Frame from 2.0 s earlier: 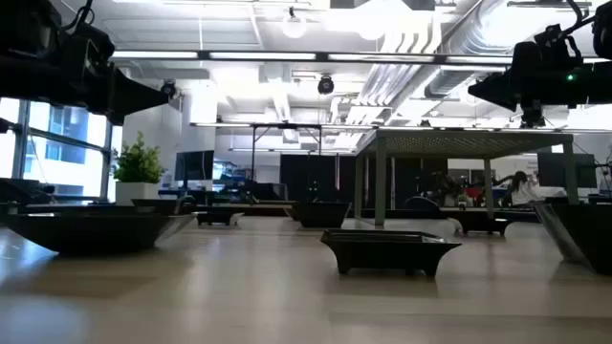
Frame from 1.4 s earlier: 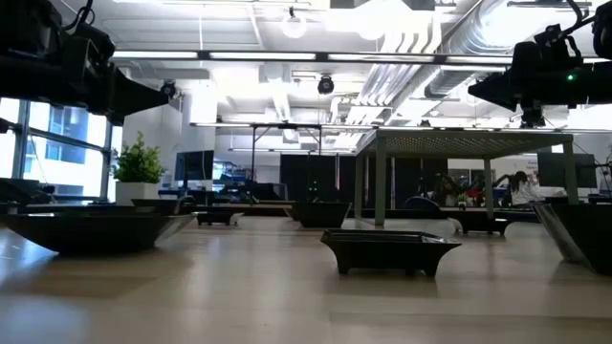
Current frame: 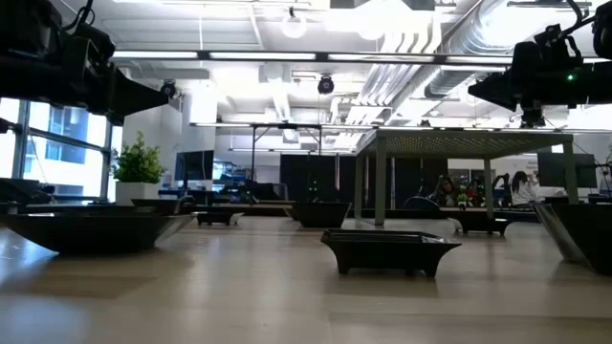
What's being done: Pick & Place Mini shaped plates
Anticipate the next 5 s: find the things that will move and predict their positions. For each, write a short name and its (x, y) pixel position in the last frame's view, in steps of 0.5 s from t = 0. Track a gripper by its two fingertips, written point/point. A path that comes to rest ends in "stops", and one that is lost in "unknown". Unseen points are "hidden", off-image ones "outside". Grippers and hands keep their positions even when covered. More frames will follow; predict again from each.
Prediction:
black square bowl: (600, 236) (600, 236) (600, 236) (600, 236) (600, 236) (600, 236) (600, 234) (584, 199) (482, 77) (387, 59) (382, 105)
robot's left gripper: (167, 106)/(167, 106) (169, 83)/(169, 83) (168, 68)/(168, 68) (167, 99)/(167, 99) (166, 107)/(166, 107) stops
robot's right gripper: (468, 92)/(468, 92) (470, 79)/(470, 79) (478, 40)/(478, 41) (446, 53)/(446, 53) (509, 71)/(509, 74) (605, 148)/(585, 165) (597, 232)/(587, 235) (567, 191)/(567, 191) (463, 66)/(463, 67) (389, 68)/(389, 68) (396, 120)/(396, 120)

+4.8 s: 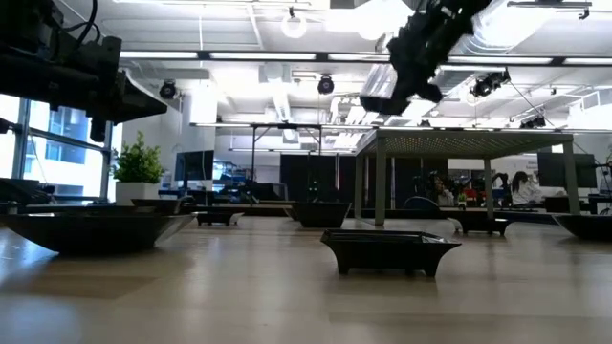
small black footed dish: (217, 216) (217, 216) (217, 216) (217, 216) (217, 216) (217, 216) (217, 216) (216, 215) (243, 217) (243, 217) (257, 166)
robot's left gripper: (165, 110)/(165, 110) (166, 109)/(166, 109) (166, 110)/(166, 110) (168, 109)/(168, 109) (185, 127)/(185, 127) (195, 147)/(195, 147) (186, 198)/(196, 194) (198, 221)/(203, 219) (209, 217)/(217, 213) (216, 225)/(227, 219) (224, 217)/(225, 217)
robot's right gripper: (391, 105)/(391, 105) (395, 130)/(396, 131) (397, 136)/(398, 137) (405, 106)/(405, 107) (393, 61)/(393, 61) (409, 53)/(409, 53) stops

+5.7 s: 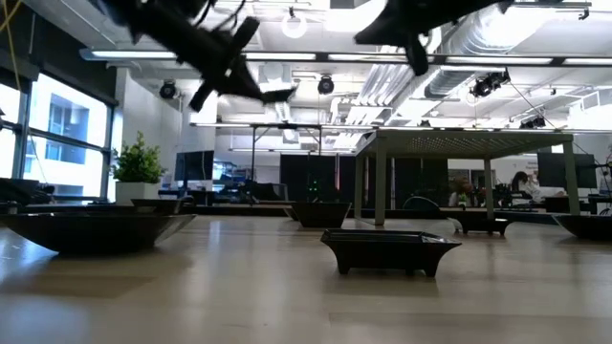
small black footed dish: (277, 96) (292, 52) (295, 42) (295, 42) (299, 38) (376, 60) (449, 114) (457, 133) (457, 134) (457, 135) hidden
robot's left gripper: (268, 95)/(268, 95) (284, 52)/(284, 52) (285, 48)/(285, 48) (285, 47)/(285, 47) (282, 46)/(285, 42) (260, 45)/(266, 36) (264, 39)/(265, 38) (265, 39)/(265, 39) (263, 44)/(263, 43) (262, 48)/(262, 48) (262, 50)/(262, 50)
robot's right gripper: (352, 41)/(353, 42) (339, 36)/(342, 44) (313, 32)/(317, 39) (307, 36)/(309, 39) (312, 40)/(312, 40) (378, 52)/(379, 53) (459, 110)/(459, 110) (457, 131)/(458, 132) (455, 131)/(461, 132) (455, 131)/(464, 132) (435, 96)/(435, 96)

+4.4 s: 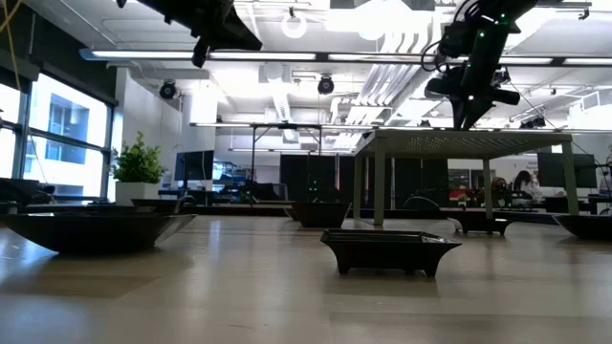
shallow black curved dish: (595, 226) (595, 226) (595, 226) (595, 226) (598, 226) (604, 226) (607, 227) (606, 227) (588, 197) (516, 115) (457, 101)
robot's left gripper: (262, 48)/(262, 47) (261, 49)/(261, 49) (267, 48)/(267, 48) (261, 77)/(261, 77) (259, 81)/(259, 81) stops
robot's right gripper: (456, 131)/(462, 132) (440, 110)/(443, 111) (485, 102)/(484, 103) (558, 172)/(539, 178) (560, 205)/(541, 206) (584, 218)/(571, 220) (574, 216)/(560, 218) (580, 224)/(574, 225) (561, 206)/(560, 206) (492, 90)/(491, 90) (441, 100)/(440, 100)

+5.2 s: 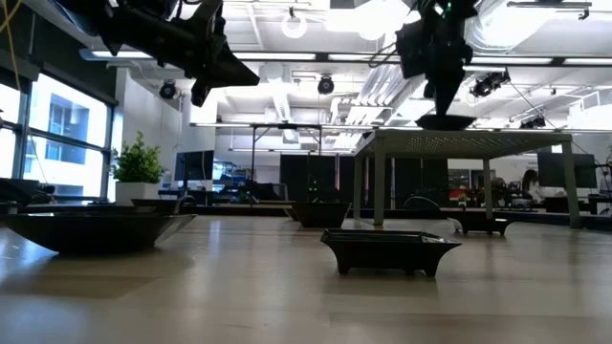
black square bowl: (158, 209) (158, 209) (158, 209) (158, 209) (158, 209) (158, 209) (158, 209) (171, 201) (192, 188) (217, 178) (246, 184)
robot's left gripper: (259, 82)/(259, 82) (258, 82)/(258, 82) (258, 84)/(258, 83) (249, 102)/(249, 102) (239, 111)/(239, 111) (190, 158)/(191, 158) (174, 190)/(185, 188) (179, 198)/(182, 197) (188, 183)/(188, 183) (208, 149)/(208, 149) (233, 159)/(233, 159)
robot's right gripper: (442, 119)/(442, 119) (446, 124)/(445, 124) (446, 121)/(445, 123) (395, 52)/(395, 52) (409, 22)/(409, 22) stops

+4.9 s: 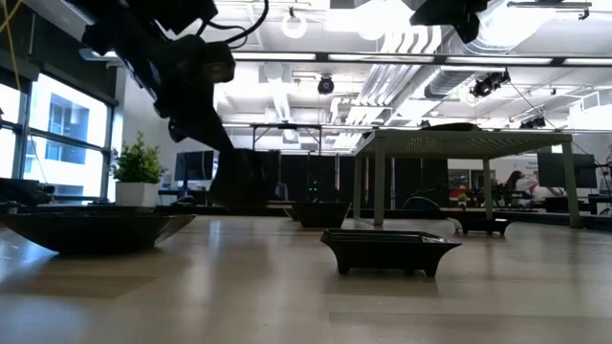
black square bowl: (245, 180) (251, 201) (254, 211) (256, 217) (256, 217) (256, 217) (259, 216) (269, 198) (293, 139) (326, 136) (360, 133)
robot's left gripper: (230, 154)/(230, 154) (230, 187)/(230, 187) (238, 154)/(235, 147) (222, 98)/(222, 98) (188, 98)/(188, 98) (163, 92)/(163, 92) (162, 92)/(162, 92) (163, 93)/(163, 93) (164, 91)/(164, 90) (182, 89)/(182, 89) (183, 91)/(183, 91)
robot's right gripper: (409, 24)/(409, 24) (409, 18)/(409, 18) (416, 30)/(416, 31) (393, 51)/(393, 51) (322, 129)/(330, 139) (293, 198)/(309, 208) (297, 201)/(301, 203) (308, 205)/(309, 205) (337, 119)/(337, 120) (391, 81)/(391, 81) (408, 118)/(409, 118)

